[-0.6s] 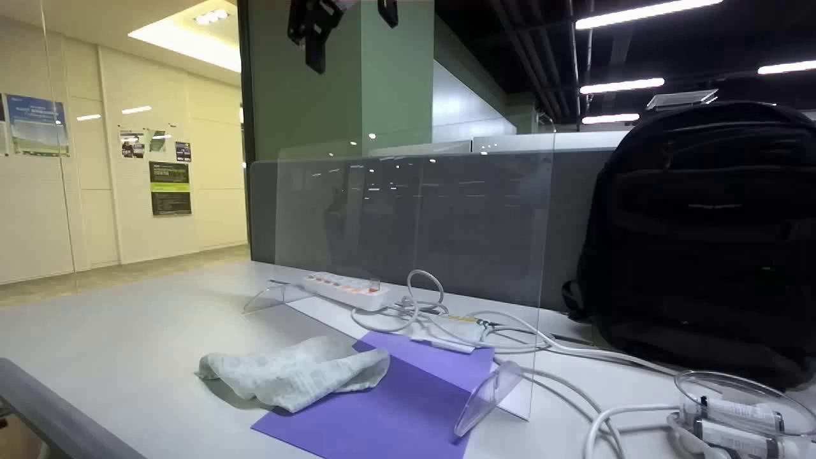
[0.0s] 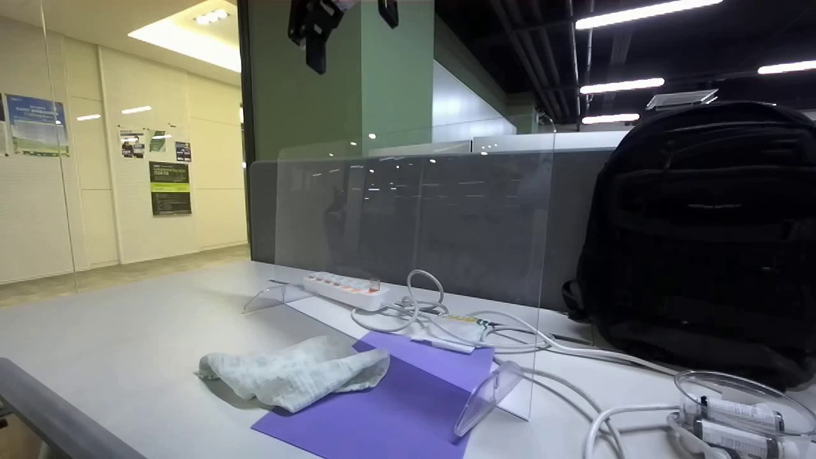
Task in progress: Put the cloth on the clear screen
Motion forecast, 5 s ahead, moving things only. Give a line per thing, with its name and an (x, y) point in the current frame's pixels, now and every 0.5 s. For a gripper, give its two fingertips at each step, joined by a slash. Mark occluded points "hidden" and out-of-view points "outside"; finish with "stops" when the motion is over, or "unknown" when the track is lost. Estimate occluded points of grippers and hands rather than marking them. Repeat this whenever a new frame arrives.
gripper: (387, 22)/(319, 67) (388, 45)/(324, 85) (376, 156)/(332, 176) (345, 235)/(305, 242) (353, 242)/(313, 254) (332, 274)/(298, 271) (320, 319)/(291, 303) (320, 356)/(294, 335) (322, 384)/(296, 360) (321, 394)/(297, 370) (312, 386)/(301, 375)

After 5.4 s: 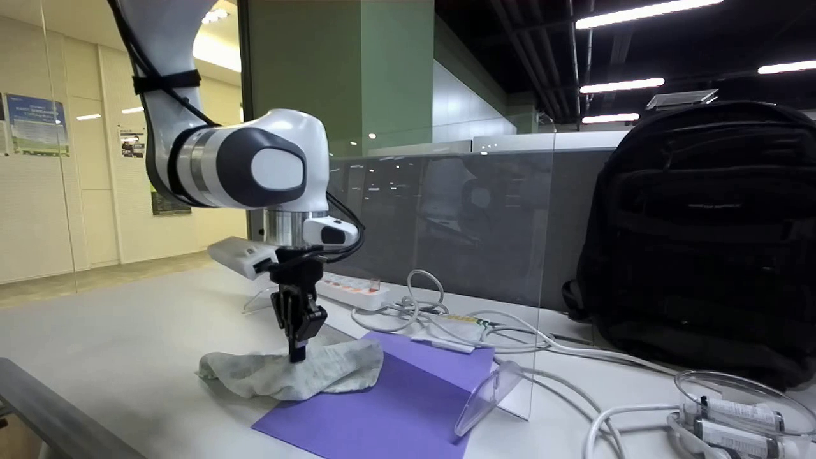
pale green patterned cloth: (296, 371) (283, 342) (242, 286) (242, 263) (265, 218) (298, 156) (328, 110) (359, 105) (363, 131) (363, 145) (365, 175)
gripper: (298, 359)/(298, 359) (284, 297)/(284, 297) (257, 219)/(256, 219) (253, 184)/(253, 184) (267, 164)/(266, 164) (297, 93)/(296, 93) (338, 47)/(338, 47) (364, 50)/(363, 50) (379, 78)/(379, 78) (383, 94)/(382, 94) (394, 99)/(375, 104)

